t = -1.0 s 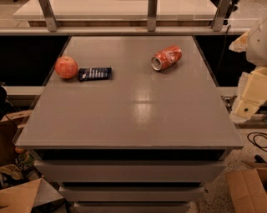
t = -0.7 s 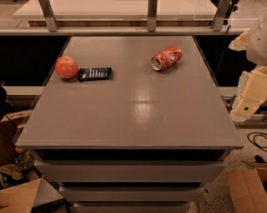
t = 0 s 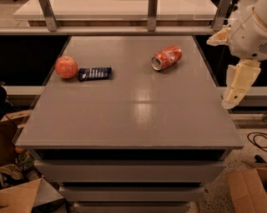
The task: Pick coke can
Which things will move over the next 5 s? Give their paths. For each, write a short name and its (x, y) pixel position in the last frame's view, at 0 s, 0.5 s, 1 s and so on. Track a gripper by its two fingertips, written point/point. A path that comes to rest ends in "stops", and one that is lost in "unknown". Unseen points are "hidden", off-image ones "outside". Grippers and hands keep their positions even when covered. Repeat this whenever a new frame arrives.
robot gripper: (207, 42)/(225, 107) (190, 41)/(216, 101) (189, 37)/(216, 98) (174, 26)/(213, 83) (157, 25)/(206, 71) (154, 27)/(202, 73) (151, 31)/(196, 74) (149, 35)/(190, 75) (146, 39)/(184, 75) (147, 42)/(183, 77) (152, 47)/(178, 74)

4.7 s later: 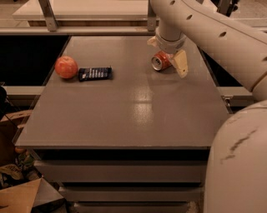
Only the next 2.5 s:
red coke can: (167, 58) (168, 59) (170, 59) (173, 57) (175, 52) (177, 46)
robot gripper: (148, 42)/(183, 77) (155, 49)/(176, 73) (158, 52)/(173, 70) (161, 50)/(175, 68) (162, 44)/(177, 63) (164, 37)/(179, 57)

